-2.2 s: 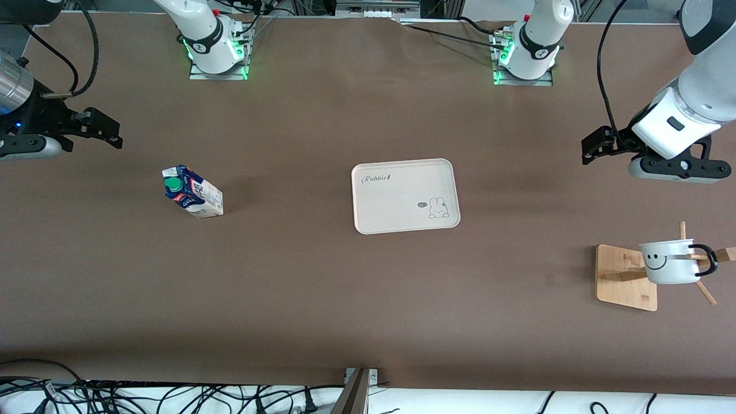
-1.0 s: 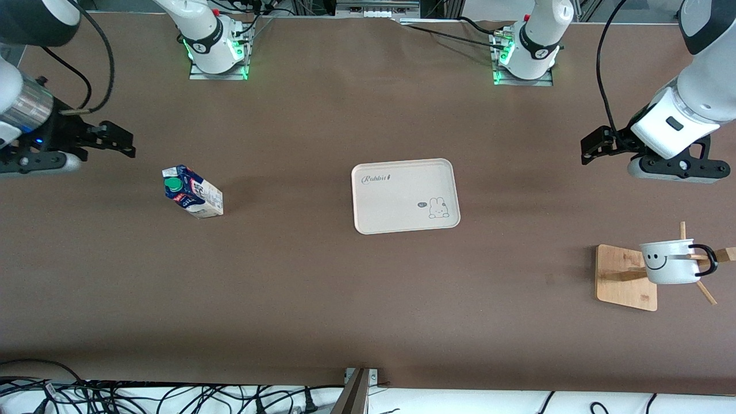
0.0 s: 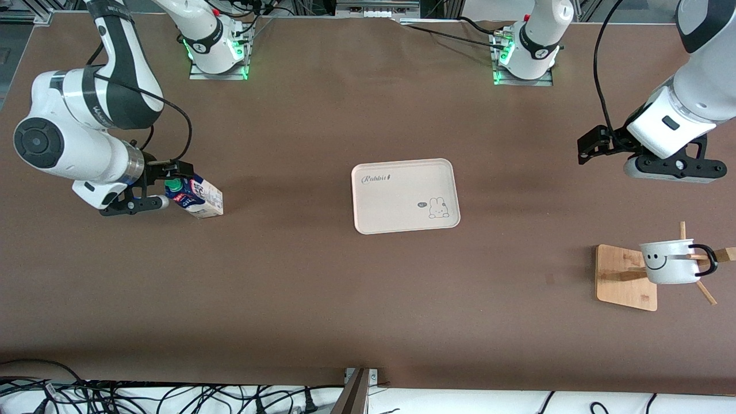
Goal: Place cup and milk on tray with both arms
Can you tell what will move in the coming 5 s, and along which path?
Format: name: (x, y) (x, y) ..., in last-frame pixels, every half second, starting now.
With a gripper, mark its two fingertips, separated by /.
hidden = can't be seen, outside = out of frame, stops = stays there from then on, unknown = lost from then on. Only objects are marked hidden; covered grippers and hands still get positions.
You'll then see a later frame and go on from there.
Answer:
blue and white milk carton: (193, 192) (193, 192) (193, 192) (193, 192) (193, 194) (221, 193) (287, 186) (353, 178) (370, 173) stops
robot's left gripper: (581, 160)/(627, 164) (578, 162)/(624, 166) (575, 162)/(621, 168) (569, 164)/(615, 170) (570, 164)/(616, 170) (570, 164)/(616, 170) (569, 165)/(615, 170) (566, 166)/(612, 171) stops
robot's right gripper: (153, 181)/(189, 176) (156, 180)/(189, 176) (158, 177)/(190, 173) (162, 177)/(189, 174) (167, 177)/(187, 175) (178, 177)/(196, 175) (248, 166)/(267, 166) (339, 154)/(358, 154) (358, 152)/(377, 151) (361, 157)/(378, 156) (352, 160)/(384, 160)

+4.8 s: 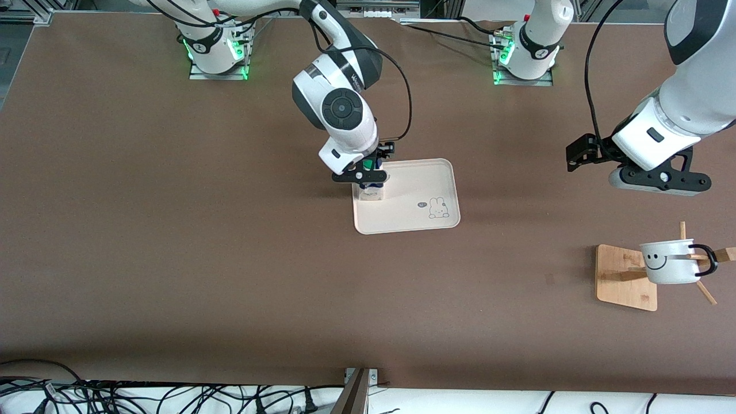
robot's left gripper: (570, 167)/(616, 172) (566, 178)/(610, 183) (568, 190)/(612, 192) (575, 202)/(616, 192) (572, 198)/(606, 181) (585, 199)/(619, 184) (622, 218)/(649, 200) (626, 237)/(654, 221) (639, 247)/(664, 232) (627, 254)/(642, 242) (631, 256)/(642, 248)
robot's right gripper: (356, 158)/(381, 158) (350, 166)/(384, 167) (247, 172)/(287, 178) (163, 136)/(205, 141) (109, 116)/(153, 115) (88, 118)/(134, 116) (82, 122)/(129, 120) stops

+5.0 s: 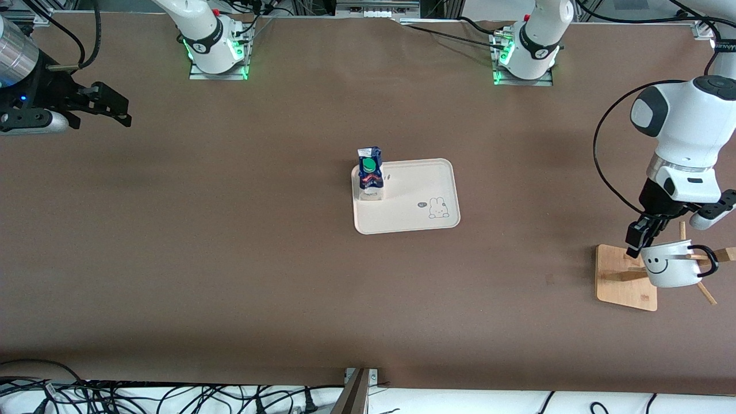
white smiley mug: (674, 263) (674, 263) (675, 262) (674, 261) (652, 255) (608, 242) (592, 208) (575, 175) (534, 157) (493, 141) (466, 157)
robot's left gripper: (631, 256)/(642, 248) (638, 255)/(648, 248) (640, 256)/(648, 250) (644, 256)/(646, 255) (623, 248)/(626, 247) (575, 231)/(578, 230) (568, 189)/(572, 188) (555, 153)/(559, 152) (515, 119)/(518, 119) (481, 119)/(484, 120) (452, 152)/(455, 153)

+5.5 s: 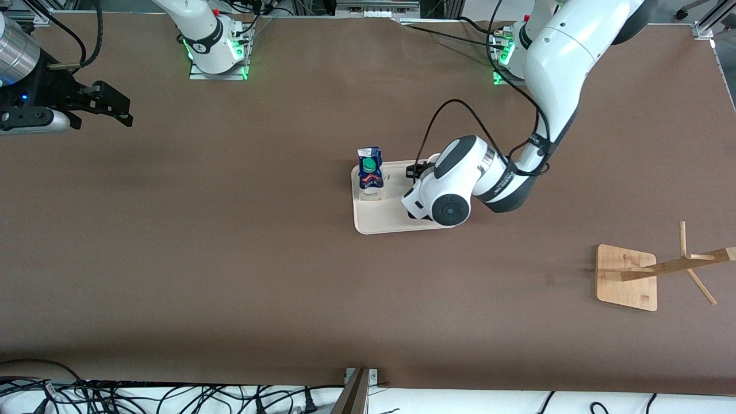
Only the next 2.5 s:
robot's left gripper: (425, 164)/(428, 164) (424, 165)/(427, 165) (416, 167)/(430, 166) (409, 174)/(440, 173) (461, 175)/(501, 175) (566, 178)/(613, 182)

